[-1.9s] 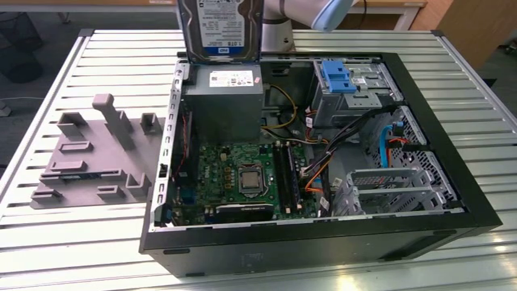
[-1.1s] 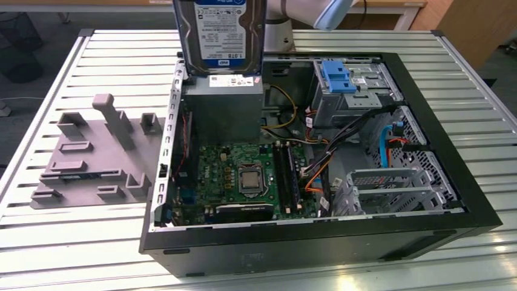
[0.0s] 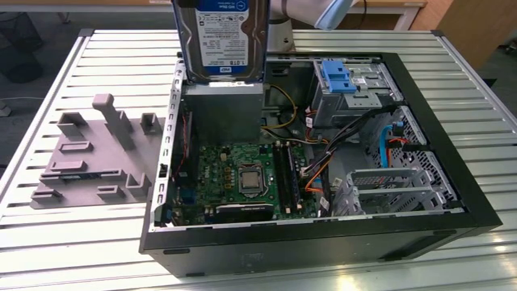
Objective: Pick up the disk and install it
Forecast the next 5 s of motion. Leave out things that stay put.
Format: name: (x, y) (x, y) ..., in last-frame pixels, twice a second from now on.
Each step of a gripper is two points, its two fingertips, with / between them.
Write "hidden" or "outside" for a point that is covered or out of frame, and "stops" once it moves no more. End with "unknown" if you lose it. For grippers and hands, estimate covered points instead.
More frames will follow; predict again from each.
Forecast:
hard disk in blue caddy: (222, 30) (237, 30) (245, 30) (249, 32) (250, 33) (258, 35) (266, 37) (271, 38) stops
gripper: outside/(193, 9) outside/(206, 9) outside/(218, 9) outside/(221, 9) (221, 1)/(221, 13) (229, 4)/(229, 16) (242, 4)/(243, 16) stops

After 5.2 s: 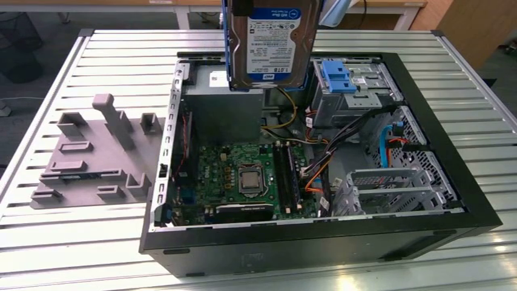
hard disk in blue caddy: (271, 38) (273, 44) (275, 49) (277, 59) (281, 65) (291, 67) (292, 67) (293, 68) (293, 69) (294, 73) (295, 76)
gripper: (243, 5)/(244, 17) (243, 9)/(245, 21) (244, 16)/(246, 30) (245, 26)/(247, 41) (249, 31)/(251, 46) (261, 33)/(263, 48) (261, 33)/(264, 48) (261, 33)/(264, 48) (262, 35)/(264, 50) (262, 38)/(265, 54) (263, 41)/(265, 57)

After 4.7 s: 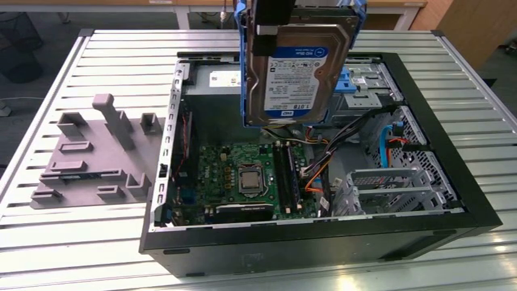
hard disk in blue caddy: (295, 74) (296, 77) (297, 79) (301, 82) (309, 86) (318, 90) (323, 97) (328, 104) (332, 106) stops
gripper: (263, 39)/(265, 55) (263, 42)/(265, 57) (263, 44)/(266, 60) (264, 49)/(267, 65) (273, 51)/(277, 68) (287, 56)/(291, 72) (290, 65)/(294, 83) (296, 71)/(300, 88) (301, 73)/(306, 91) stops

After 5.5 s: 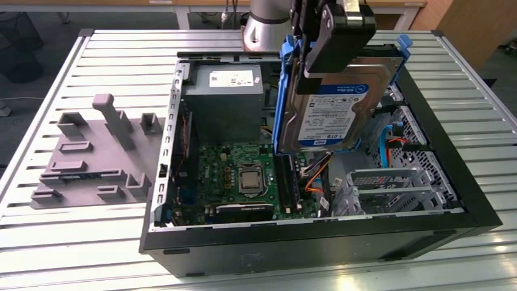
hard disk in blue caddy: (334, 107) (335, 108) (336, 109) (337, 109) (338, 110) (348, 113) (359, 118) (369, 124) (373, 125) (377, 127) (381, 129)
gripper: (302, 74)/(307, 92) (302, 76)/(307, 94) (302, 76)/(307, 94) (303, 76)/(308, 94) (307, 77)/(312, 95) (317, 79)/(323, 97) (323, 87)/(329, 105) (336, 92)/(343, 110) (346, 96)/(354, 115) stops

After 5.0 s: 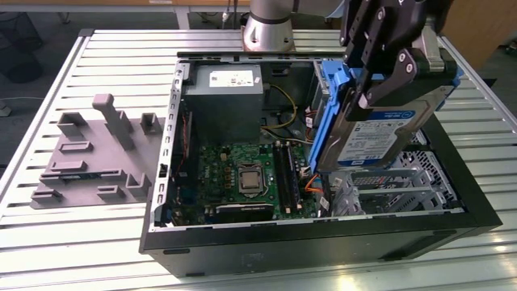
hard disk in blue caddy: (381, 129) (385, 131) (389, 133) (392, 134) (392, 134) (392, 134) (399, 134) (406, 134) (415, 135) (421, 136) (425, 138)
gripper: (347, 98)/(355, 117) (354, 102)/(362, 122) (357, 103)/(366, 122) (357, 103)/(366, 122) (358, 103)/(366, 122) (358, 103)/(366, 123) (361, 103)/(370, 123) (375, 103)/(384, 123) (384, 104)/(395, 124) (394, 106)/(404, 125) (396, 109)/(406, 128)

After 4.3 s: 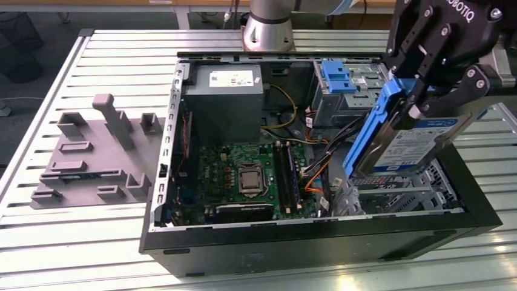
hard disk in blue caddy: (420, 135) (424, 137) (426, 139) (428, 141) (429, 143) (429, 145) (428, 146) (428, 148) (427, 149) (426, 151) (423, 152)
gripper: (390, 105)/(401, 124) (396, 108)/(406, 127) (398, 111)/(408, 130) (400, 113)/(411, 132) (402, 116)/(413, 134) (402, 118)/(412, 137) (403, 119)/(413, 138) (404, 123)/(414, 142) (403, 124)/(413, 143) (402, 125)/(412, 145) (400, 128)/(410, 147)

